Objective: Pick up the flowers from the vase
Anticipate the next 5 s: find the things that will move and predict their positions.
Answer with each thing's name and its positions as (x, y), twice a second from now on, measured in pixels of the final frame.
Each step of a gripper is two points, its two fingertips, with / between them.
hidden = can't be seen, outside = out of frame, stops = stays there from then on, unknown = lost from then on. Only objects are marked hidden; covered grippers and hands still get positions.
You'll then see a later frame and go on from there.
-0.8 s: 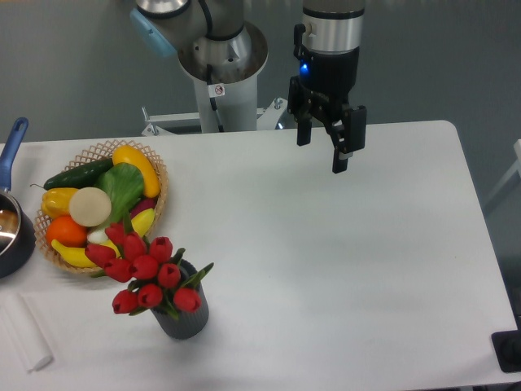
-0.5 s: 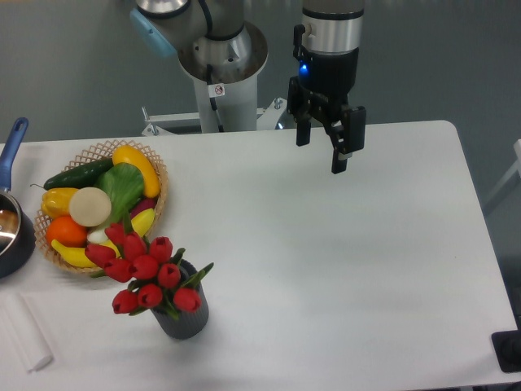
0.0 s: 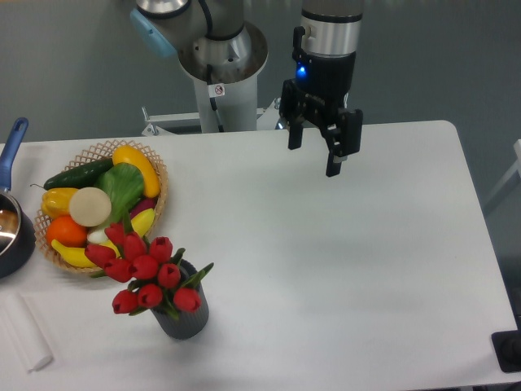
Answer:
gripper: (333, 173)/(298, 148) (325, 183)/(279, 163) (280, 201)/(234, 175) (240, 221)/(198, 189) (229, 261)/(190, 227) (214, 281)/(177, 244) (199, 292)/(165, 253) (183, 295)/(152, 254) (178, 299)/(148, 258) (171, 299)/(145, 262) (159, 297)/(143, 275)

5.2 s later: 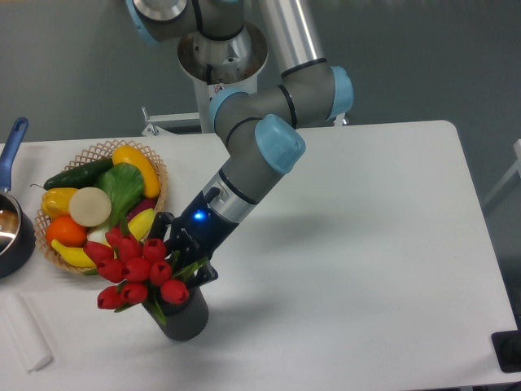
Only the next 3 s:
red tulip bouquet: (144, 274) (150, 266) (159, 254) (162, 244) (165, 224) (175, 210) (206, 201)
gripper: (158, 296)/(144, 276) (160, 293)/(146, 274) (172, 280)/(153, 259) (169, 277)/(145, 255) (172, 258)/(146, 236) (182, 250)/(153, 227) (213, 246)/(182, 223)

